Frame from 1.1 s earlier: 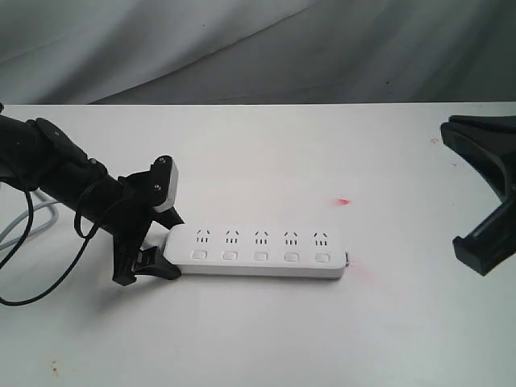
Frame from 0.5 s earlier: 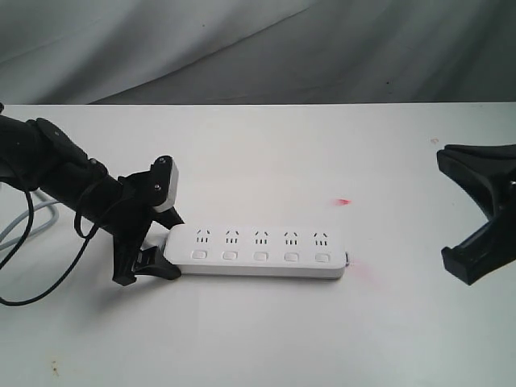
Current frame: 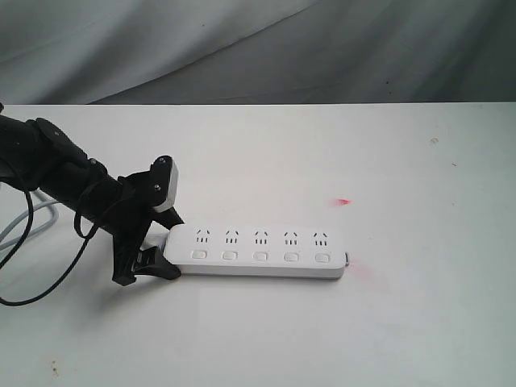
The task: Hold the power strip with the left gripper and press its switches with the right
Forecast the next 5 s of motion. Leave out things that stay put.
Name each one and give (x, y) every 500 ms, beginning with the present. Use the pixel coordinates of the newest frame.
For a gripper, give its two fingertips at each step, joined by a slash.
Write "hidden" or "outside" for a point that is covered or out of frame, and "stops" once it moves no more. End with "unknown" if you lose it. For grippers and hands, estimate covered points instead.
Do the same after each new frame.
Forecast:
left gripper: (179, 274)/(183, 224) (179, 274)/(183, 224) (179, 274)/(183, 224) (179, 274)/(183, 224) (179, 274)/(183, 224) (179, 274)/(183, 224) (179, 274)/(183, 224) (179, 274)/(183, 224) (180, 274)/(184, 222) (183, 271)/(182, 213) (129, 123)/(126, 97)

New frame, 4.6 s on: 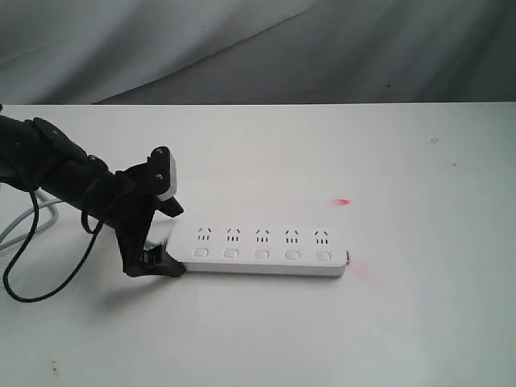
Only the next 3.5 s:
left gripper: (184, 270)/(182, 211) (115, 87)/(112, 69) outside outside outside outside outside outside

